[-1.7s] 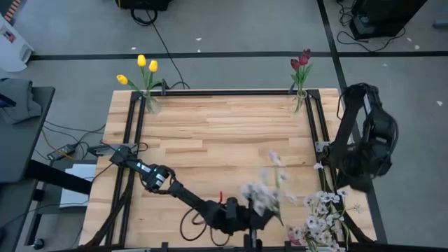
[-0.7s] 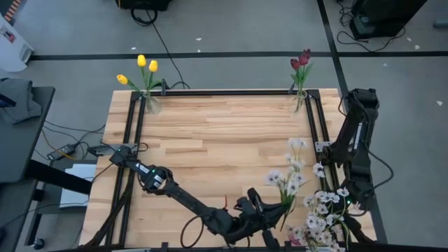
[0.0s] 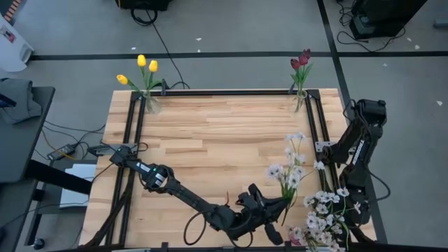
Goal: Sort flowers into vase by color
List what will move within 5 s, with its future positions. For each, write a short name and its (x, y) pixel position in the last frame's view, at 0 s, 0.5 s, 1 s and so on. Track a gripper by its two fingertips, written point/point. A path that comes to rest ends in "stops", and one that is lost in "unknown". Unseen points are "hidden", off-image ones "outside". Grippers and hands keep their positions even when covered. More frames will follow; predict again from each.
white flower bunch: (290, 176) (293, 177) (296, 178) (300, 179) (305, 181) (307, 182) (304, 177) (299, 169) (275, 183) (270, 220) (296, 215)
white flower bunch: (323, 218) (321, 217) (320, 216) (320, 216) (319, 216) (318, 215) (317, 213) (316, 210) (316, 209) stops
pink glass vase: (298, 236) (298, 236) (298, 236) (298, 236) (297, 234) (296, 231) (292, 229) (288, 227) stops
robot's left gripper: (289, 198)/(289, 199) (291, 201)/(291, 202) (292, 203)/(292, 204) (296, 204)/(296, 204) (298, 204)/(298, 204) (297, 207)/(297, 207) (300, 197)/(300, 197) (296, 192)/(296, 192) (274, 198)/(274, 198) (268, 235)/(268, 236) (287, 231)/(287, 231)
robot's right gripper: (314, 238)/(310, 232) (312, 241)/(305, 230) (309, 242)/(302, 230) (308, 240)/(301, 228) (310, 240)/(301, 226) (309, 237)/(300, 222) (302, 238)/(295, 223) (299, 235)/(293, 220) (300, 235)/(294, 222) (300, 235)/(294, 222) (295, 231)/(291, 218)

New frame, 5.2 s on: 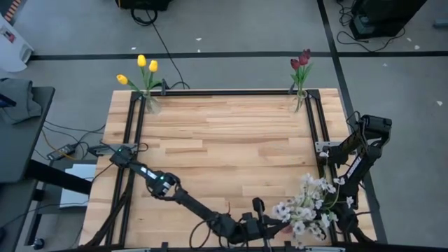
white flower bunch: (298, 209) (289, 207) (290, 205) (293, 205) (296, 209) (289, 209) (286, 206) stops
white flower bunch: (317, 205) (317, 203) (315, 202) (313, 203) (311, 210) (306, 215) (302, 211) (299, 208) (297, 206) stops
pink glass vase: (287, 225) (283, 222) (281, 221) (280, 220) (278, 221) (275, 222) (272, 220) (270, 218) (268, 215) stops
robot's left gripper: (289, 224)/(289, 224) (286, 216)/(286, 216) (286, 215)/(286, 215) (293, 219)/(293, 219) (296, 230)/(296, 231) (288, 227)/(288, 227) (286, 222)/(287, 224) (284, 216)/(289, 232) (274, 211)/(284, 230) (264, 211)/(276, 228) (244, 222)/(255, 235)
robot's right gripper: (294, 230)/(290, 217) (290, 228)/(287, 214) (287, 226)/(285, 213) (286, 227)/(283, 214) (286, 226)/(283, 214) (286, 225)/(283, 214) (286, 226)/(284, 214) (286, 226)/(284, 215) (286, 226)/(284, 214) (286, 226)/(284, 214) (290, 224)/(287, 212)

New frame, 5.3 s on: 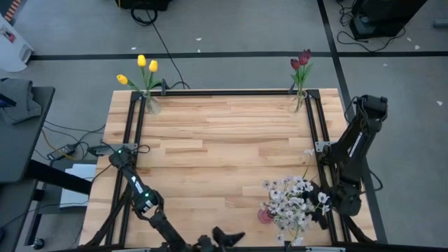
robot's left gripper: (244, 232)/(250, 247) outside (248, 236)/(250, 245) (248, 205)/(249, 213) (251, 202)/(251, 208) (257, 208)/(257, 209) (258, 213)/(258, 213) (259, 219)/(259, 219) (253, 219)/(253, 219) (252, 215)/(252, 215) (255, 210)/(255, 210)
robot's right gripper: (293, 218)/(289, 206) (302, 219)/(295, 209) (305, 217)/(298, 206) (308, 202)/(302, 192) (311, 178)/(305, 171) (312, 163)/(309, 159) (312, 161)/(309, 157) (313, 162)/(309, 158) (306, 173)/(304, 169) (298, 189)/(297, 185) (287, 207)/(286, 203)

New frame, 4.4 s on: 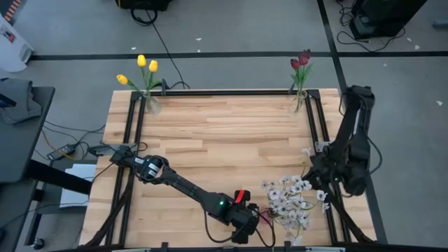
white flower bunch: (286, 206) (287, 205) (288, 204) (284, 200) (288, 204) (296, 207) (301, 209) (305, 210) (305, 210) (307, 209) (310, 209)
white flower bunch: (295, 203) (295, 202) (295, 201) (291, 197) (296, 199) (305, 202) (312, 204) (316, 205) (317, 206) (319, 205) (322, 205)
pink glass vase: (267, 216) (268, 216) (268, 217) (269, 218) (271, 219) (273, 220) (277, 221) (280, 222) (281, 223) (283, 224) (286, 223)
robot's left gripper: (251, 217)/(251, 217) (254, 211)/(254, 212) (258, 208)/(258, 208) (262, 211)/(262, 211) (264, 213)/(264, 213) (266, 215)/(266, 216) (270, 213)/(270, 213) (273, 217)/(273, 217) (279, 216)/(279, 216) (274, 224)/(274, 224) (284, 223)/(284, 223)
robot's right gripper: (299, 186)/(298, 182) (290, 205)/(289, 200) (276, 213)/(276, 209) (275, 214)/(274, 212) (282, 218)/(282, 216) (286, 214)/(285, 213) (289, 216)/(288, 215) (294, 218)/(294, 217) (301, 220)/(300, 219) stops

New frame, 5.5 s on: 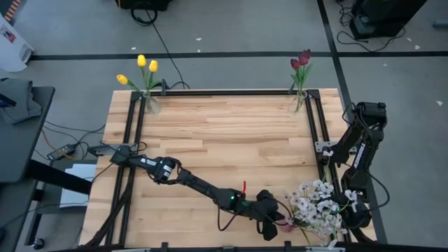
robot's left gripper: (285, 218)/(285, 218) (268, 200)/(268, 200) (250, 166)/(250, 166) (244, 143)/(244, 143) (243, 141)/(243, 141) (251, 158)/(251, 158) (199, 134)/(199, 134) (164, 123)/(164, 123) (175, 138)/(175, 138) (183, 140)/(183, 140) (186, 142)/(186, 142)
robot's right gripper: (303, 222)/(303, 221) (318, 216)/(318, 216) (328, 195)/(328, 194) (338, 163)/(338, 163) (361, 157)/(360, 156) (321, 171)/(320, 171) (262, 140)/(261, 139) (243, 117)/(243, 117) (255, 114)/(255, 114) (262, 125)/(262, 125) (263, 139)/(263, 139)

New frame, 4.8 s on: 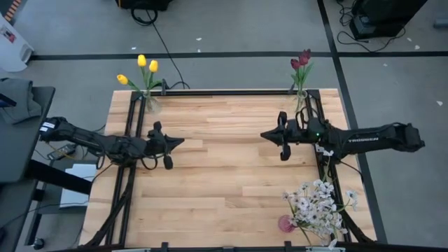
robot's left gripper: (185, 140)/(185, 140) (182, 140)/(182, 140) (176, 139)/(176, 139) (176, 143)/(176, 143) (179, 150)/(179, 150) (180, 175)/(180, 175) (174, 177)/(174, 177) (172, 172)/(172, 172) stops
robot's right gripper: (260, 133)/(260, 133) (269, 143)/(269, 143) (276, 139)/(276, 139) (279, 140)/(279, 139) (276, 143)/(276, 142) stops

